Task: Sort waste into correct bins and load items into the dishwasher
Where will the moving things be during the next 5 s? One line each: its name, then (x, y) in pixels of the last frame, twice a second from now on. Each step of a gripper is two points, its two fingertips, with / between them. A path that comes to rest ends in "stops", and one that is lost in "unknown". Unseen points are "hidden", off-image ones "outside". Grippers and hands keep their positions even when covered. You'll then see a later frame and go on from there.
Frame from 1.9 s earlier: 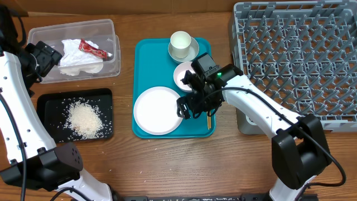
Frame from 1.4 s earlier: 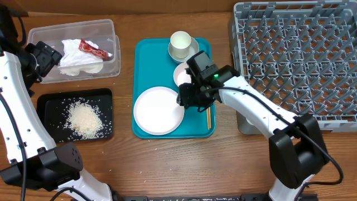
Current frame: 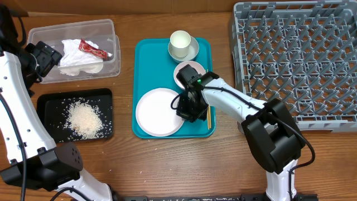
pink plate: (161, 112) (157, 89) (249, 20) (292, 6) (281, 21) (282, 24) stops
pink bowl: (189, 76) (189, 76) (189, 76) (189, 76) (189, 76) (189, 76) (189, 76) (189, 76) (189, 76) (190, 76) (210, 61)
robot's right gripper: (184, 121)/(184, 121) (184, 97)/(184, 97) (279, 34)/(279, 34) (326, 19)/(326, 19) (309, 31)/(309, 31) (272, 24)/(300, 32) (200, 25)/(229, 25) (163, 83)/(183, 78) (167, 85)/(178, 82) (173, 87)/(176, 86) (177, 69)/(177, 69)

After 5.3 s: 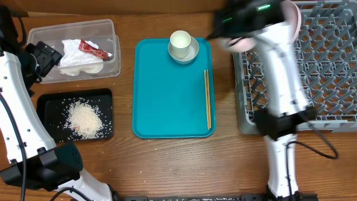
pink bowl: (239, 36) (255, 51) (272, 66) (275, 76) (279, 83) (280, 84) (280, 87) stops
robot's right gripper: (224, 33)/(224, 33) (269, 35)/(269, 35) (275, 54)/(275, 54) (289, 58)/(287, 60) (316, 60)/(315, 71) (297, 65)/(297, 66) (287, 85)/(287, 85) (267, 43)/(280, 52) (169, 29)/(190, 24) (164, 50)/(180, 42) (177, 50)/(180, 49)

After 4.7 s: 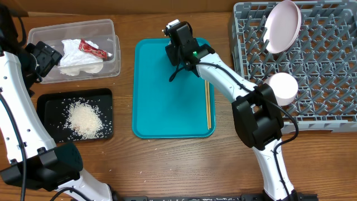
white cup: hidden hidden hidden (310, 30) (309, 50) (307, 58) (309, 64) (313, 73) (316, 78) (317, 81) (318, 82)
robot's right gripper: (170, 51)/(180, 45) (180, 41)/(180, 41) (247, 17)/(247, 17) (329, 30)/(329, 30) (311, 39)/(311, 39) (325, 53)/(325, 53) (318, 57)/(318, 57) (330, 69)/(328, 78) (347, 59)/(349, 64) (313, 66)/(313, 66) (327, 81)/(327, 81)

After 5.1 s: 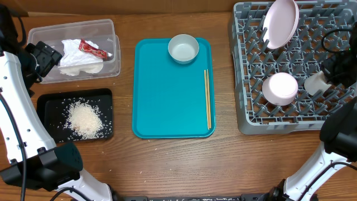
grey bowl: (184, 49) hidden hidden hidden hidden hidden (336, 18) (320, 27) (311, 38) (313, 44) (317, 48)
robot's right gripper: (327, 82)/(327, 82) (253, 13)/(265, 17) (167, 50)/(186, 42) (164, 62)/(177, 54) (174, 64)/(177, 62) (195, 24)/(195, 24) outside (324, 12)/(324, 12) (319, 25)/(319, 25) (332, 37)/(329, 47) outside

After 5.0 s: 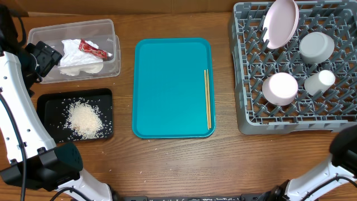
robot's right gripper: outside (318, 37)/(318, 37) (327, 46)/(327, 47) (321, 49)/(322, 49) (245, 57)/(258, 61) (208, 93)/(216, 92) (202, 99)/(208, 98) (202, 103)/(209, 101) (202, 102)/(207, 101) stops

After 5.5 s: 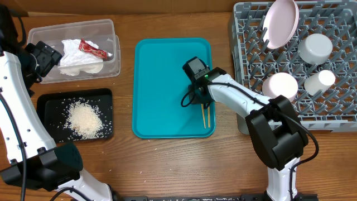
wooden chopstick: (201, 99) (224, 60) (258, 44) (247, 63) hidden (246, 67) stops
wooden chopstick: (208, 98) (208, 98) (208, 98) (208, 98) (208, 98) (208, 98) (212, 97) (219, 96) (225, 94) stops
robot's right gripper: (201, 99)/(201, 98) (209, 68)/(209, 68) (257, 44)/(257, 44) (245, 49)/(261, 49) (222, 67)/(235, 67) (203, 97)/(214, 96) (209, 105)/(218, 105) (212, 81)/(224, 81) (218, 80)/(230, 77) (223, 78)/(232, 76) (223, 81)/(230, 80)

